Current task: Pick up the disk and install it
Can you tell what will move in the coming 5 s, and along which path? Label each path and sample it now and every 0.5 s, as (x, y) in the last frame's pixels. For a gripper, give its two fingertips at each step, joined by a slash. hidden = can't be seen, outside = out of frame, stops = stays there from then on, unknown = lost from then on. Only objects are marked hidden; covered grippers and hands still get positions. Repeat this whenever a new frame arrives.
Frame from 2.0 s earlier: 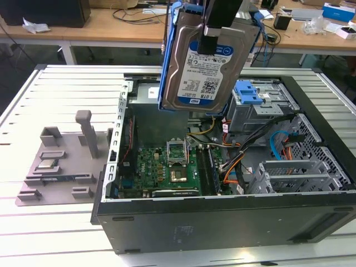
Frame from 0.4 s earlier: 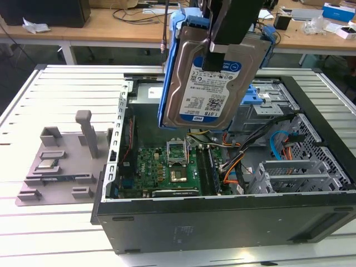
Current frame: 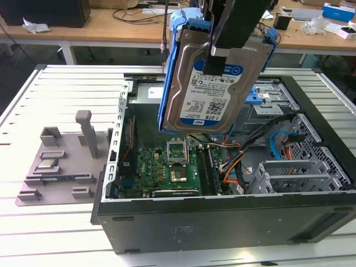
hard disk in blue caddy: (215, 77) (215, 78) (215, 80) (215, 81) (216, 82) (217, 85) (218, 89) (220, 95) (221, 97) (226, 99) (244, 99)
gripper: (203, 62)/(206, 74) (203, 63)/(207, 76) (203, 64)/(207, 77) (204, 65)/(207, 78) (204, 66)/(207, 79) (205, 69)/(209, 83) (206, 74)/(210, 88) (208, 80)/(212, 95) (209, 84)/(213, 99) (211, 84)/(215, 100) (234, 84)/(241, 99)

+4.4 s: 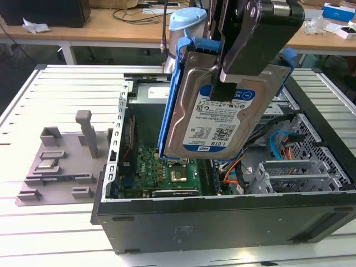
hard disk in blue caddy: (222, 98) (241, 99) (259, 100) (275, 101) (280, 105) (284, 110) (289, 114) (294, 117) (301, 120) (307, 123) (314, 126)
gripper: (209, 84)/(214, 100) (228, 84)/(234, 99) (252, 84)/(259, 99) (267, 84)/(276, 99) (281, 84)/(291, 99) (283, 91)/(293, 106) (282, 99)/(292, 114) (282, 107)/(291, 122) (289, 106)/(298, 120) (297, 106)/(306, 119) (309, 112)/(319, 126)

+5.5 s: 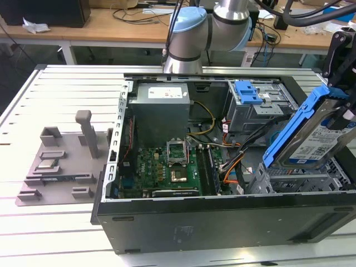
gripper: (318, 115)/(328, 128) (319, 115)/(329, 128) (319, 115)/(329, 128) (324, 115)/(334, 128) (324, 115)/(334, 128) (320, 118)/(330, 131) (317, 118)/(326, 132) (315, 119)/(324, 133) (318, 120)/(328, 133) (319, 122)/(329, 135) (319, 123)/(328, 136)

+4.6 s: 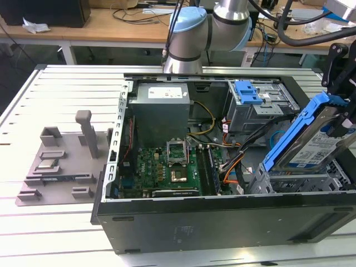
hard disk in blue caddy: (320, 134) (320, 135) (319, 136) (319, 136) (326, 126) (333, 115) (338, 113) (343, 117) (347, 120) (352, 123) (344, 123)
gripper: (320, 122)/(329, 135) (319, 124)/(328, 137) (317, 126)/(326, 139) (317, 126)/(326, 139) (327, 114)/(337, 127) (337, 99)/(349, 112) (348, 99)/outside outside outside (348, 110)/outside (339, 114)/(350, 127)

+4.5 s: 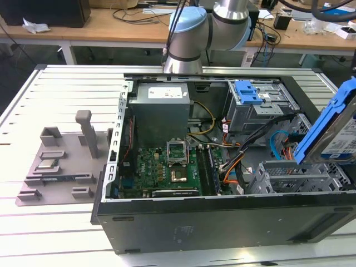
hard disk in blue caddy: (352, 123) (344, 123) (337, 123) (329, 123) (322, 123) (323, 124) (324, 125) (328, 126) (332, 127) (330, 129) (328, 131)
gripper: (348, 110)/outside (339, 114)/(350, 127) (334, 115)/(344, 128) (330, 113)/(340, 126) (324, 113)/(333, 126) (323, 114)/(333, 127) (326, 115)/(335, 128) (330, 116)/(339, 129) (333, 117)/(343, 130) (331, 120)/(340, 133) (329, 122)/(338, 135)

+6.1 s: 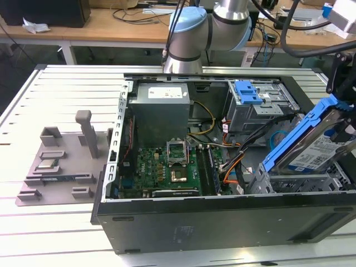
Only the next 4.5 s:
hard disk in blue caddy: (324, 137) (323, 138) (322, 137) (321, 135) (319, 132) (317, 130) (318, 130) (317, 131) (316, 133) (314, 137)
gripper: (324, 127)/(333, 140) (321, 131)/(330, 144) (317, 132)/(326, 145) (306, 132)/(313, 145) (303, 130)/(310, 143) (306, 126)/(314, 139) (308, 126)/(317, 139) (307, 128)/(315, 141) (306, 129)/(314, 142) (302, 134)/(311, 147)

